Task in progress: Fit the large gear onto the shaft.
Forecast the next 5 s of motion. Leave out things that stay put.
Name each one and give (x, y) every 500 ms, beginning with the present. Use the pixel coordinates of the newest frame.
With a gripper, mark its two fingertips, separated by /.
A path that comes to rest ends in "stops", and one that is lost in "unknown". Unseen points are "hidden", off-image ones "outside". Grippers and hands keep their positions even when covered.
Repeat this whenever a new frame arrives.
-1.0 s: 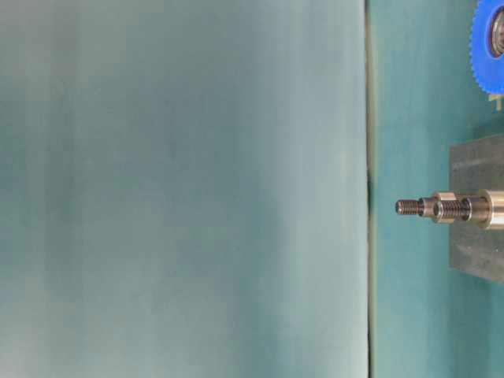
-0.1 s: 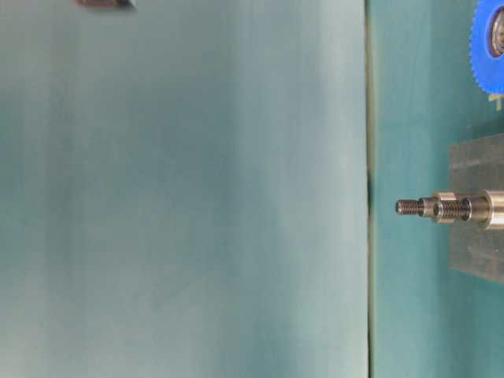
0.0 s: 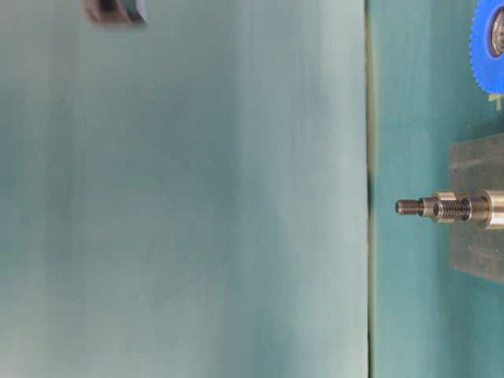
large blue gear: (502, 38) (502, 38) (502, 38) (502, 38) (502, 38) (497, 38) (476, 40) (442, 57) (359, 133) (372, 183) (393, 198)
robot's right gripper: outside (444, 26)/(421, 30) (494, 32)/(453, 36) outside/(470, 41) outside/(485, 39) outside/(494, 39) outside/(492, 35) (431, 49)/(416, 44) (335, 139)/(331, 127) (363, 189)/(356, 172) (384, 201)/(373, 184)

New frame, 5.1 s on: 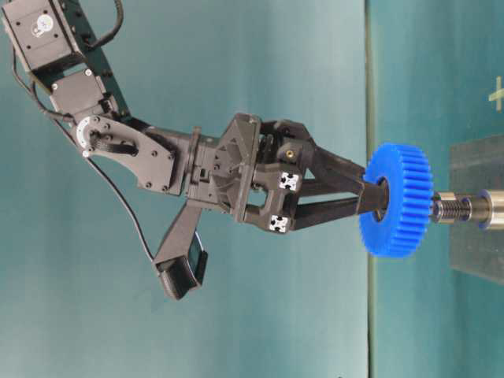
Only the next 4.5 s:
large blue gear: (396, 200) (399, 204) (399, 206) (400, 206) (408, 207) (421, 207) stops
robot's right gripper: (384, 201)/(373, 184) (385, 206)/(374, 189) (386, 208)/(375, 190) (386, 208)/(375, 190) (386, 210)/(372, 186) (393, 207)/(378, 183) (386, 227)/(371, 202) (404, 246)/(385, 221) (389, 248)/(373, 223) unknown

